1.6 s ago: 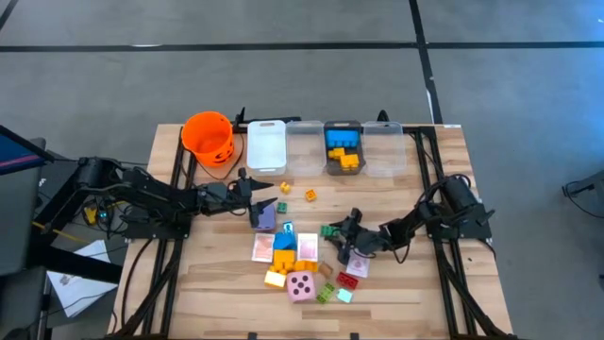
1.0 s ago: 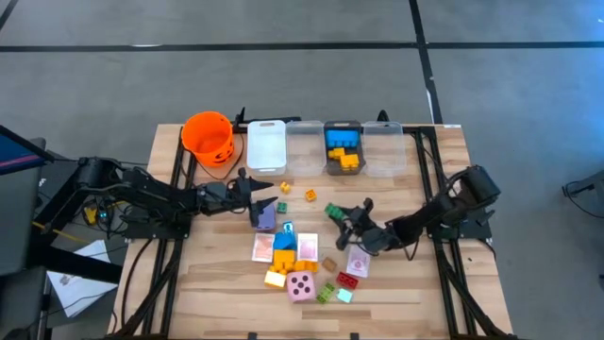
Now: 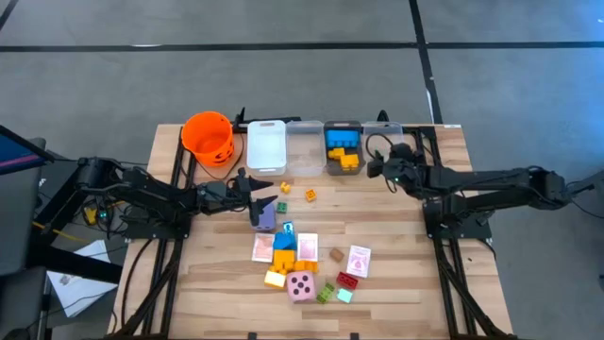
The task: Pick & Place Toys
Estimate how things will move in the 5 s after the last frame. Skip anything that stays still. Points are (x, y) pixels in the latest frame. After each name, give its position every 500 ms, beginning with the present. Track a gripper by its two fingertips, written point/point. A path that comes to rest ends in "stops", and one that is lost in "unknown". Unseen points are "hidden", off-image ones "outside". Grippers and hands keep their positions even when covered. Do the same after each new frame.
small brown brick: (336, 255) (338, 252) (340, 250) hidden hidden hidden hidden hidden (373, 162) stops
robot's left gripper: (274, 184)/(278, 196) (274, 184)/(278, 196) (274, 184)/(278, 196) (275, 182)/(279, 194) (275, 182)/(279, 194) (275, 182)/(279, 194) (275, 181)/(279, 193) (274, 178)/(278, 190) (276, 185)/(279, 196) (275, 191)/(278, 203) (277, 202)/(278, 215)
robot's right gripper: (376, 151)/(391, 147) (348, 201)/(360, 188) (338, 250)/(343, 232) (336, 252)/(344, 237) (343, 228)/(347, 221) (376, 180)/(383, 177) (390, 161)/(399, 159) (384, 158)/(402, 155) (358, 196)/(373, 185) (337, 218)/(351, 206) (323, 229)/(336, 214)

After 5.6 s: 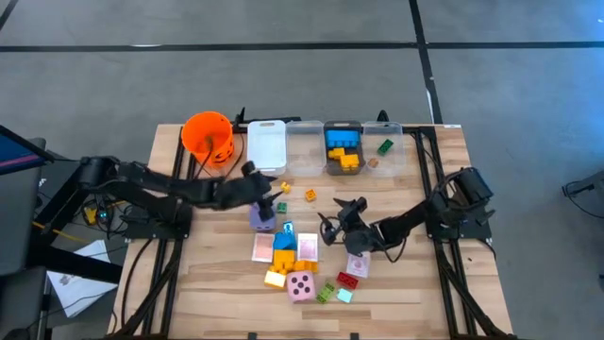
small square green brick: (282, 208) hidden (282, 208) (282, 208) (282, 208) hidden hidden hidden (317, 144) (333, 145) (342, 175)
robot's left gripper: (277, 178)/(282, 190) (293, 196)/(295, 208) (282, 199)/(283, 211) (284, 199)/(283, 211) (282, 203)/(281, 215) (284, 202)/(284, 210) (297, 163)/(300, 171) (294, 139)/(298, 146) (302, 140)/(306, 147) (333, 135)/(336, 142) (342, 177)/(341, 183)
robot's right gripper: (319, 214)/(333, 200) (317, 215)/(330, 201) (318, 216)/(331, 201) (317, 217)/(330, 203) (317, 220)/(329, 205) (318, 220)/(330, 206) (318, 224)/(330, 209) (327, 206)/(341, 191) (344, 188)/(360, 174) (357, 185)/(373, 171) (346, 201)/(360, 183)

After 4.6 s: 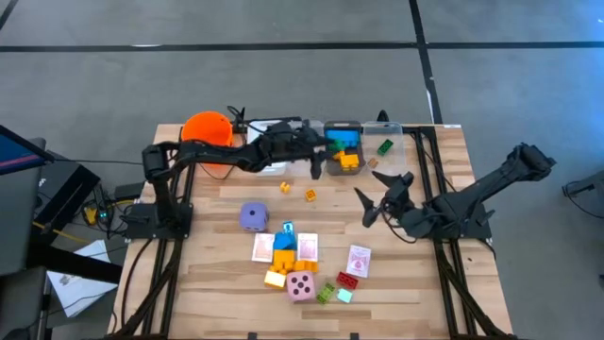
small square green brick: (338, 145) (343, 180) (343, 187) (342, 191) (342, 192) (343, 191) (349, 183) (364, 167) (376, 157) (382, 161) (388, 164)
robot's left gripper: (339, 145)/(341, 152) (342, 182)/(342, 189) (342, 185)/(342, 192) (342, 191)/(341, 198) (342, 191)/(341, 198) (342, 190)/(341, 197) (334, 170)/(335, 182) (317, 170)/(318, 182) (302, 173)/(304, 184) (297, 180)/(298, 191) (295, 192)/(295, 206)
robot's right gripper: (355, 189)/(371, 173) (344, 199)/(359, 183) (338, 200)/(353, 185) (336, 199)/(351, 184) (336, 199)/(345, 188) (339, 196)/(344, 190) (349, 185)/(356, 180) (347, 174)/(354, 169) (375, 153)/(384, 150) (369, 148)/(383, 143) (349, 194)/(359, 184)

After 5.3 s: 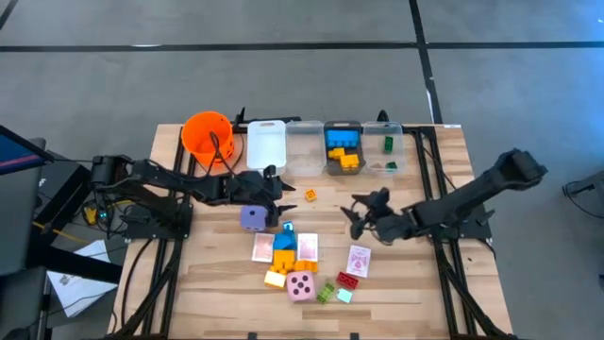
square yellow-orange brick: (311, 195) (311, 195) (311, 195) (311, 195) (312, 195) (313, 196) (340, 177) hidden hidden hidden (387, 157)
robot's left gripper: (296, 190)/(297, 204) (289, 180)/(293, 193) (284, 183)/(288, 196) (281, 185)/(285, 197) (280, 185)/(285, 198) (280, 186)/(285, 197) (280, 186)/(285, 197) (280, 186)/(285, 197) (281, 185)/(286, 197) (282, 188)/(287, 199) (286, 193)/(286, 206)
robot's right gripper: (340, 207)/(351, 196) (320, 200)/(331, 193) (303, 201)/(312, 192) (305, 195)/(316, 187) (307, 198)/(318, 190) (310, 199)/(314, 196) (330, 182)/(334, 179) (378, 146)/(384, 145) (374, 147)/(393, 142) (343, 188)/(361, 175) (322, 220)/(338, 204)

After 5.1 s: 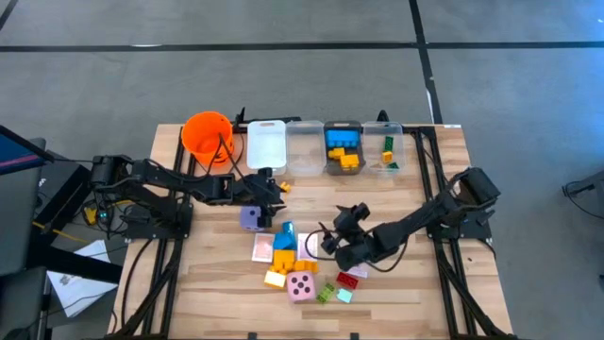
robot's left gripper: (286, 192)/(286, 205) (282, 180)/(282, 192) (287, 183)/(285, 195) (287, 181)/(286, 193) (287, 181)/(288, 191) (289, 180)/(291, 189) (284, 179)/(288, 187) (283, 179)/(288, 188) (278, 183)/(283, 192) (284, 182)/(289, 191) (287, 185)/(289, 190)
robot's right gripper: (320, 223)/(336, 208) (306, 226)/(320, 210) (304, 226)/(317, 209) (303, 227)/(317, 210) stops

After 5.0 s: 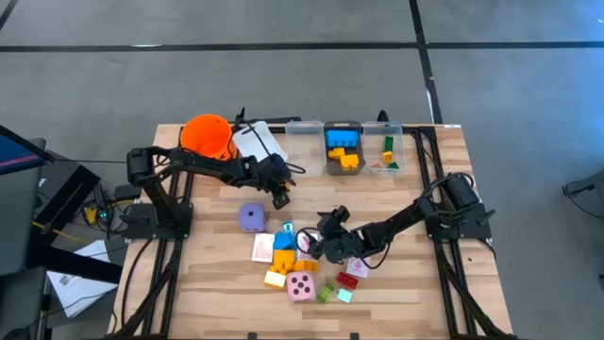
small yellow brick: (284, 186) hidden hidden hidden hidden hidden hidden hidden hidden hidden (297, 195)
robot's left gripper: (287, 185)/(289, 190) (293, 184)/(293, 185) (295, 185)/(295, 187) (298, 204)/(298, 204) (295, 189)/(296, 197) (287, 185)/(289, 198) (287, 185)/(289, 197) (285, 188)/(286, 199) (285, 190)/(286, 197) (285, 193)/(285, 194) (290, 196)/(290, 196)

